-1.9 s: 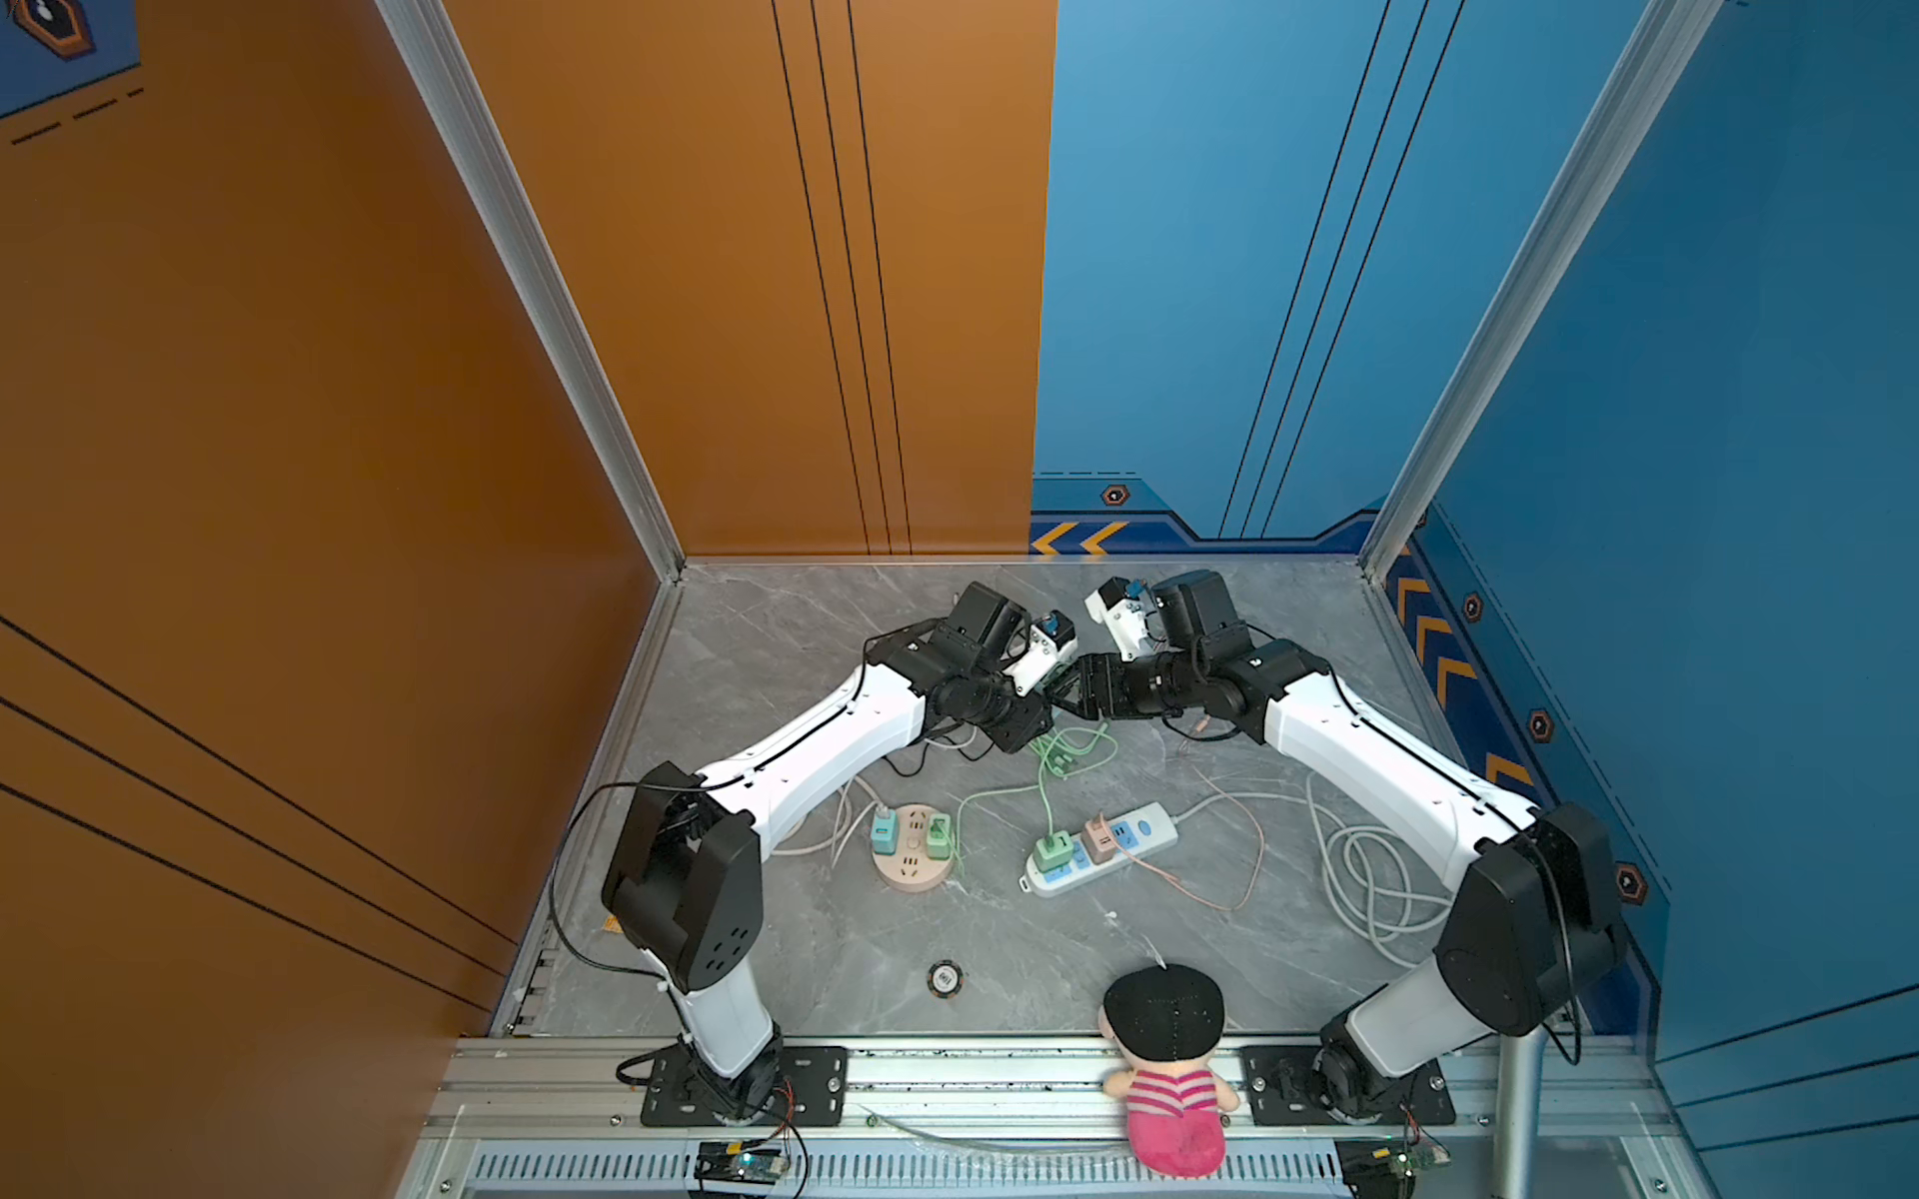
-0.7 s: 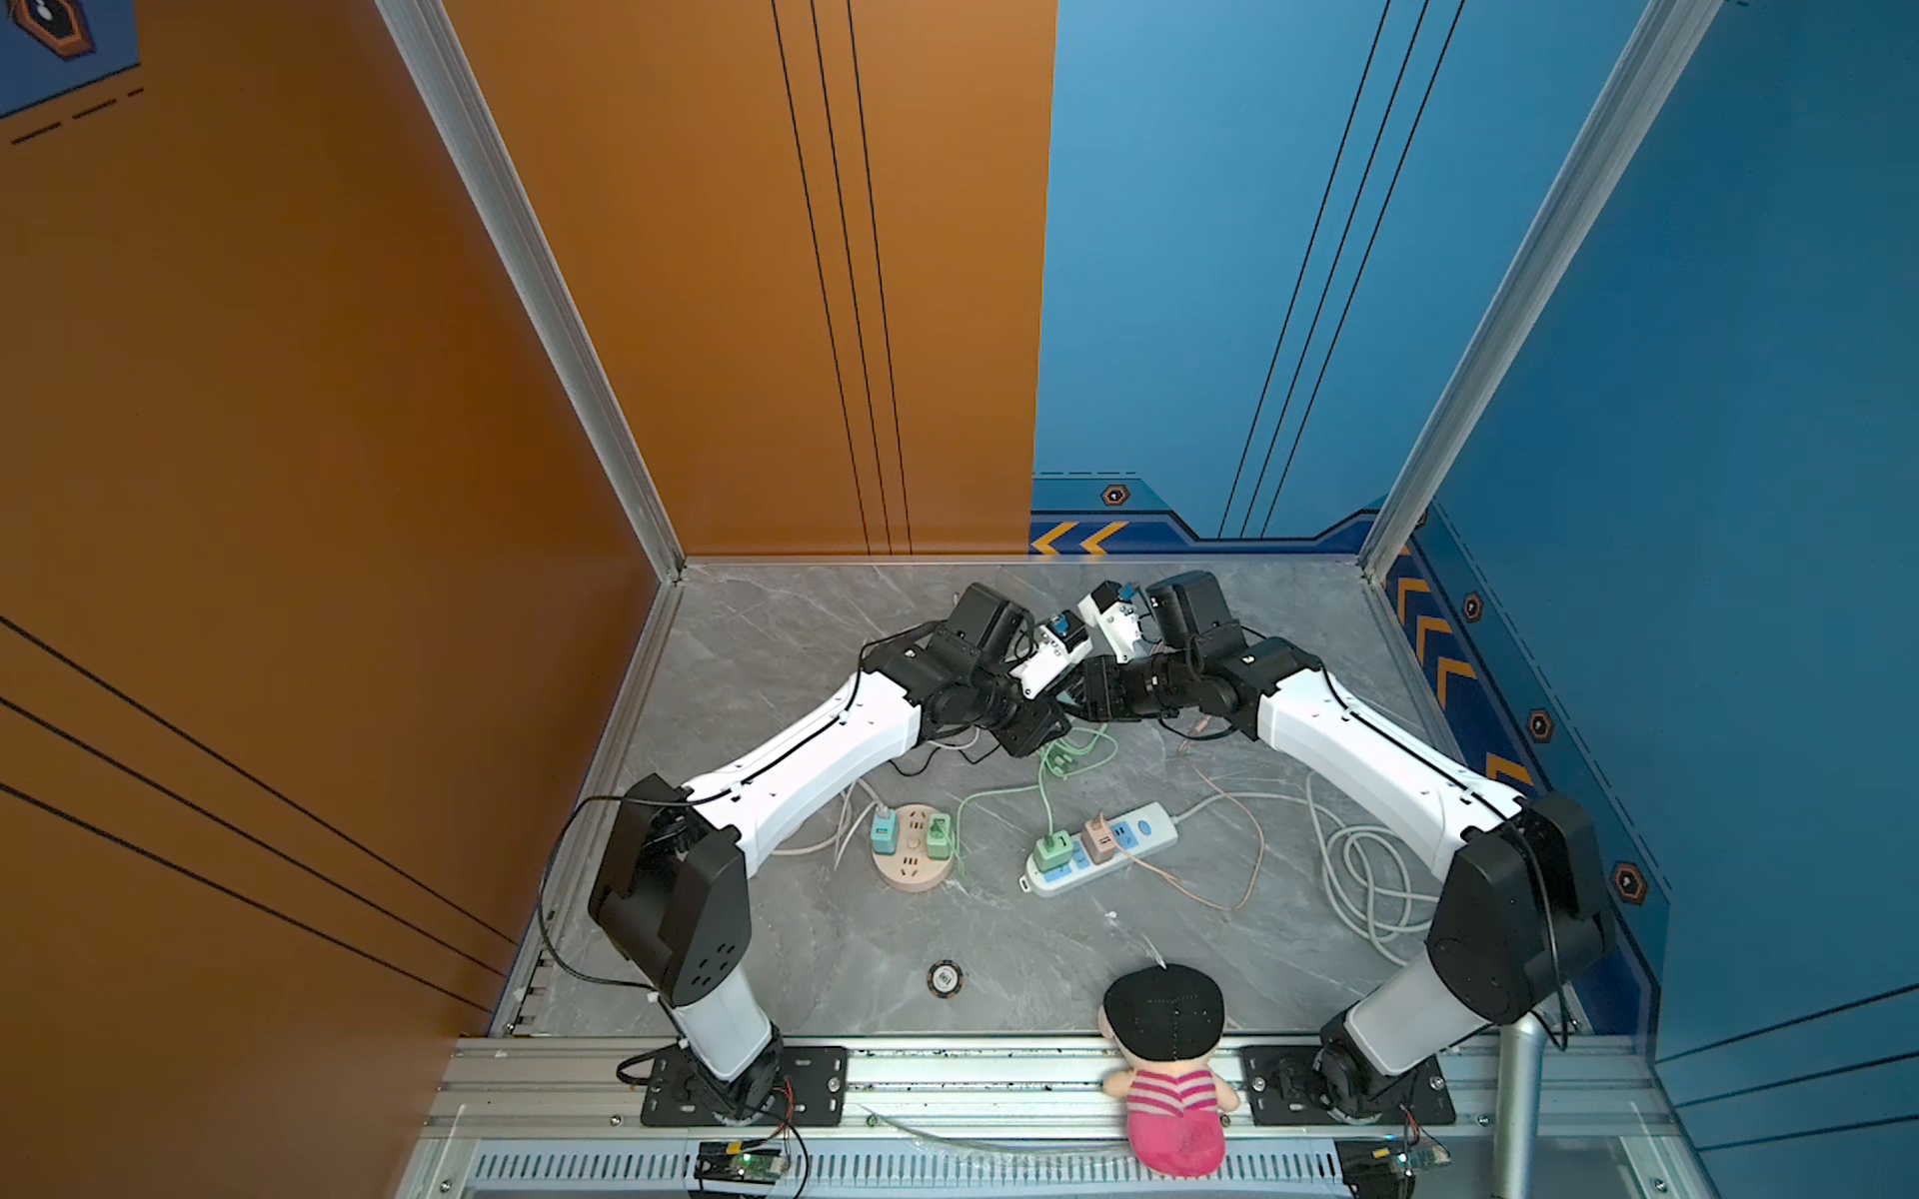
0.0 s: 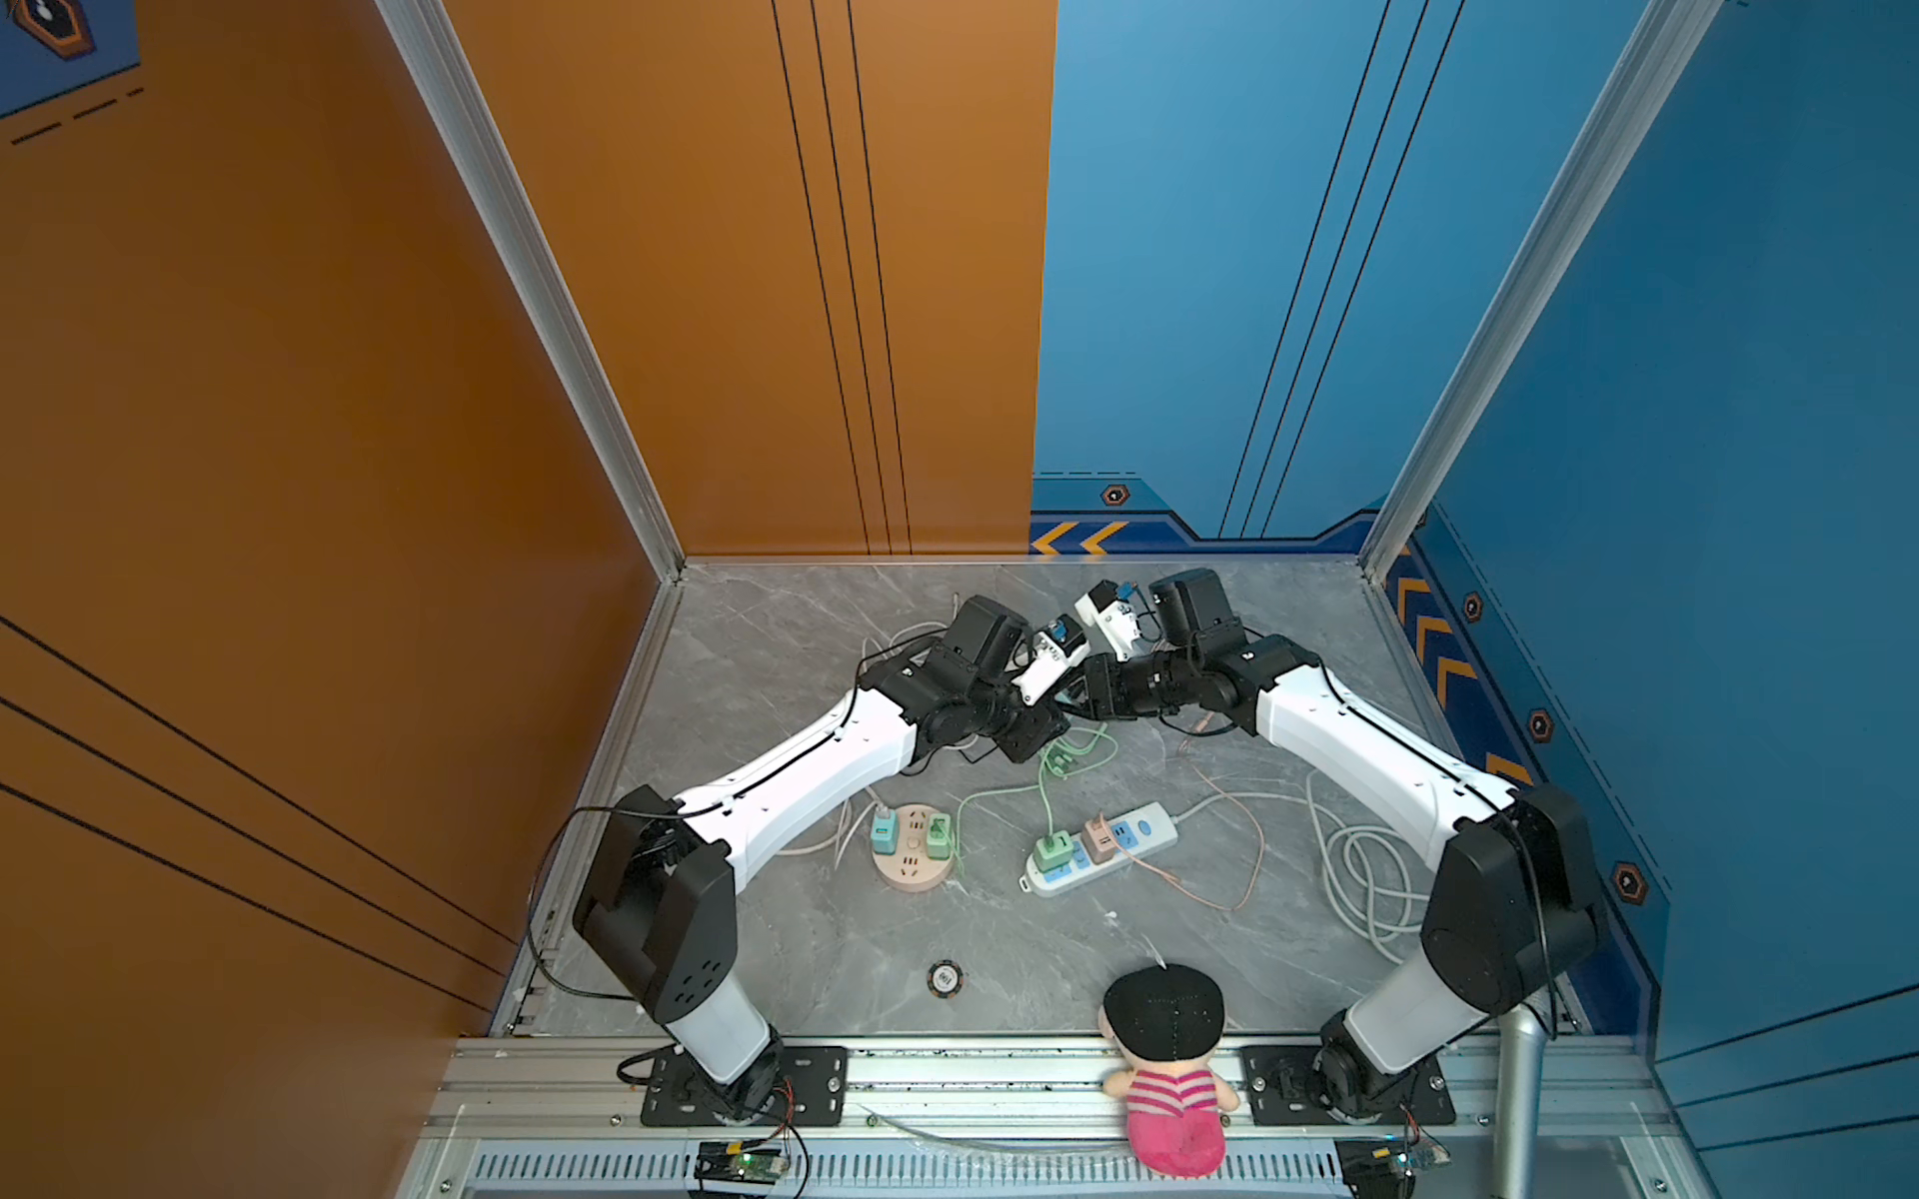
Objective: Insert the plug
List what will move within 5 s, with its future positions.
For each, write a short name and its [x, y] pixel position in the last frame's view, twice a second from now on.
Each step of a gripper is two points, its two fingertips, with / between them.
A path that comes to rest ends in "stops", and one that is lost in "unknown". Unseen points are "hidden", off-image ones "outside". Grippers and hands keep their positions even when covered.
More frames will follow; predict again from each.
teal plug with black cable: [1070, 698] [1070, 701] [1072, 712] [1086, 724] [1129, 693] [1153, 694] [1172, 697] [1165, 709] [1131, 731] [1114, 754] [1100, 768]
white power strip: [1100, 848] [1100, 848] [1100, 848] [1100, 848] [1100, 848] [1100, 848] [1097, 842] [1082, 813] stops
robot's left gripper: [1043, 703]/[1064, 725] [1046, 706]/[1067, 730] [1042, 710]/[1063, 734] [1019, 653]/[1063, 700] [990, 764]/[1042, 812] [1004, 855]/[1057, 905] [1019, 840]/[1068, 890] [979, 790]/[1027, 835] [998, 789]/[1050, 837] [980, 731]/[1039, 779] [954, 710]/[1016, 753]
robot's right gripper: [1044, 701]/[1059, 702] [1048, 709]/[1061, 708] [1045, 713]/[1057, 713] [1075, 716]/[1087, 715] [1125, 683]/[1136, 681] [1159, 675]/[1171, 671] [1174, 689]/[1186, 684] [1163, 708]/[1175, 701] [1121, 729]/[1130, 719] [1103, 756]/[1108, 742] [1102, 775]/[1105, 760]

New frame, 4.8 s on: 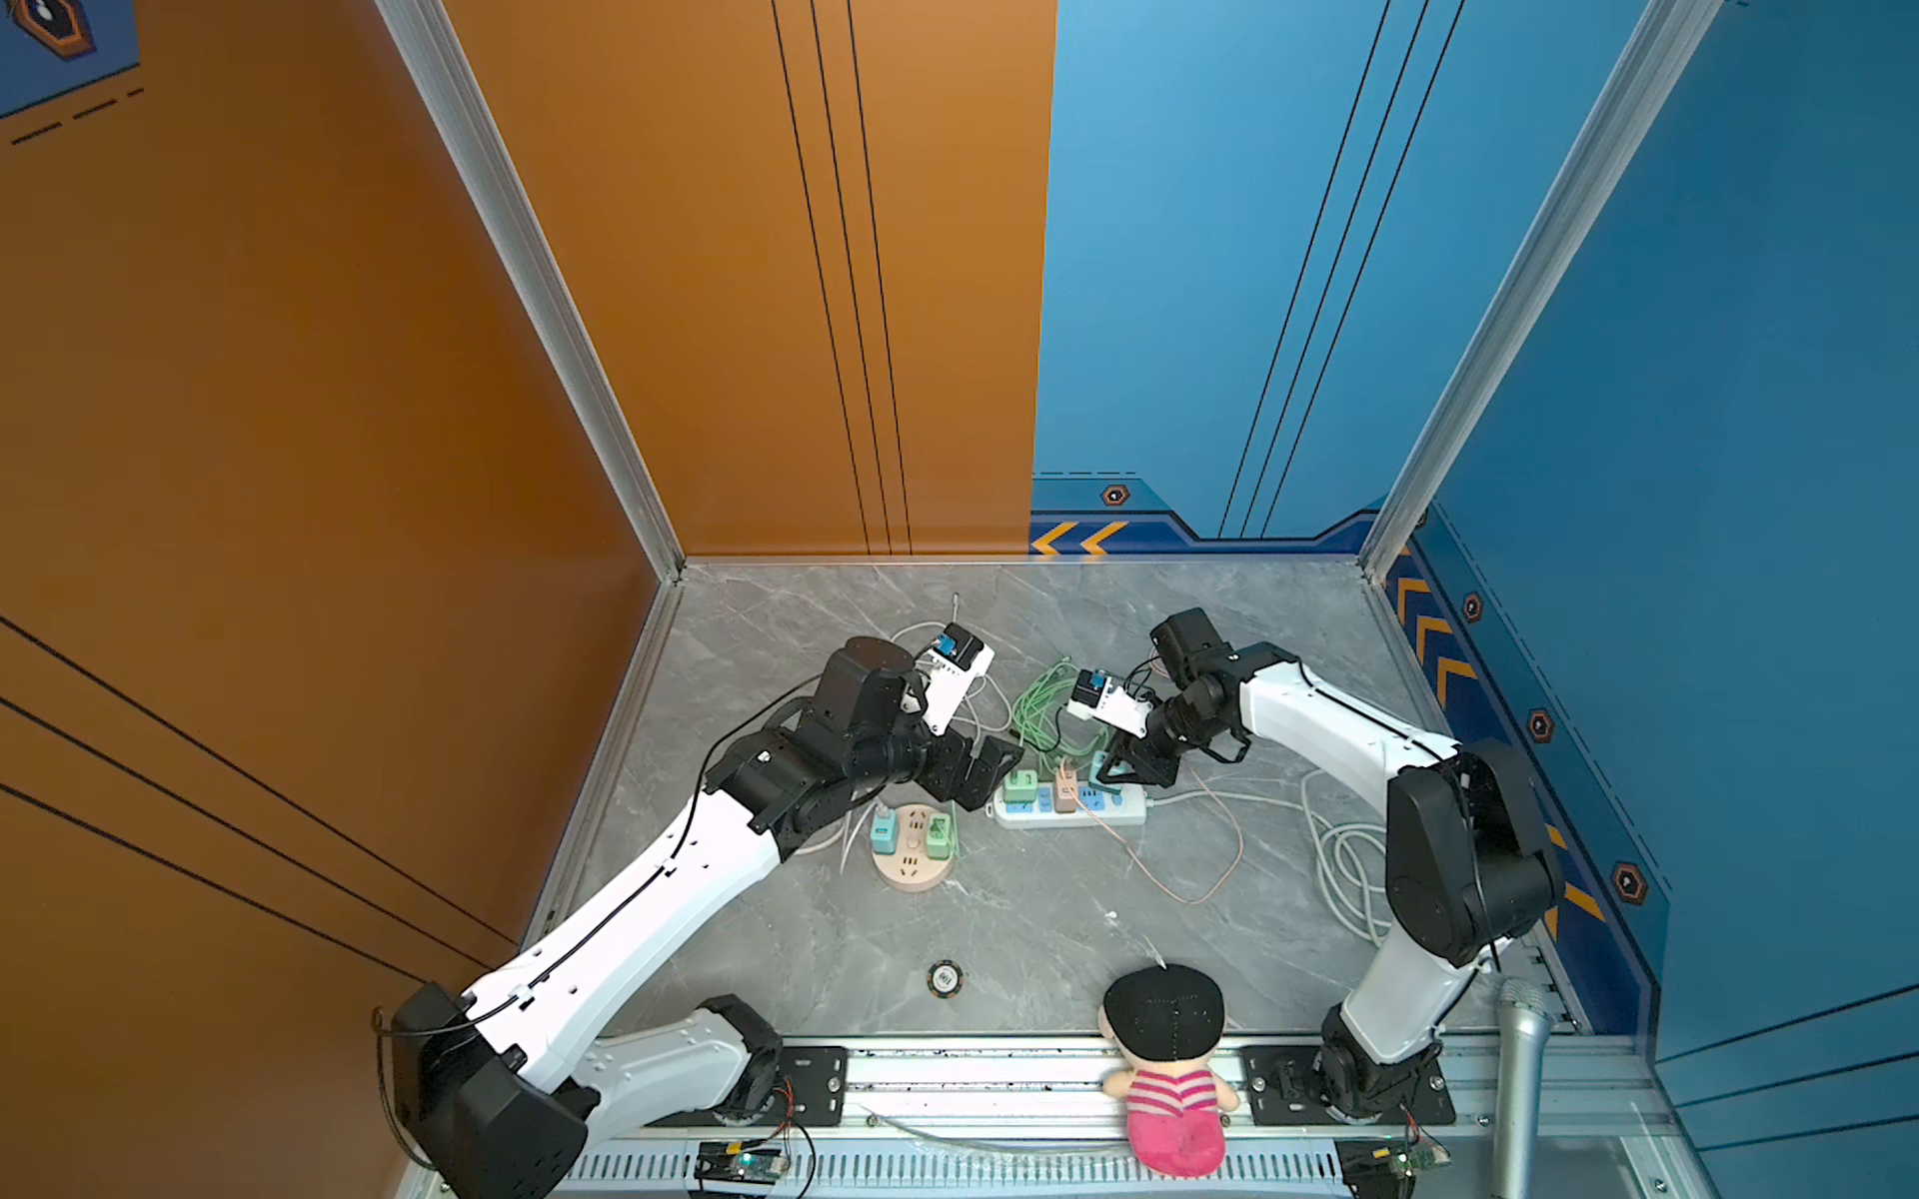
robot's left gripper: [957, 710]/[1019, 754] [955, 708]/[1017, 747] [950, 703]/[1011, 740] [947, 701]/[1008, 737] [949, 703]/[1010, 739] [952, 703]/[1012, 740] [963, 710]/[1022, 748] [969, 712]/[1028, 755] [935, 695]/[1005, 732] [724, 680]/[804, 673] [709, 729]/[784, 717]
robot's right gripper: [1101, 776]/[1106, 761] [1099, 775]/[1102, 760] [1092, 778]/[1094, 762] [1087, 783]/[1089, 767] [1089, 792]/[1090, 775] [1090, 796]/[1090, 779] [1100, 808]/[1100, 781] [1110, 811]/[1112, 769] [1126, 790]/[1147, 718] [1229, 672]/[1301, 654] [1274, 701]/[1344, 715]

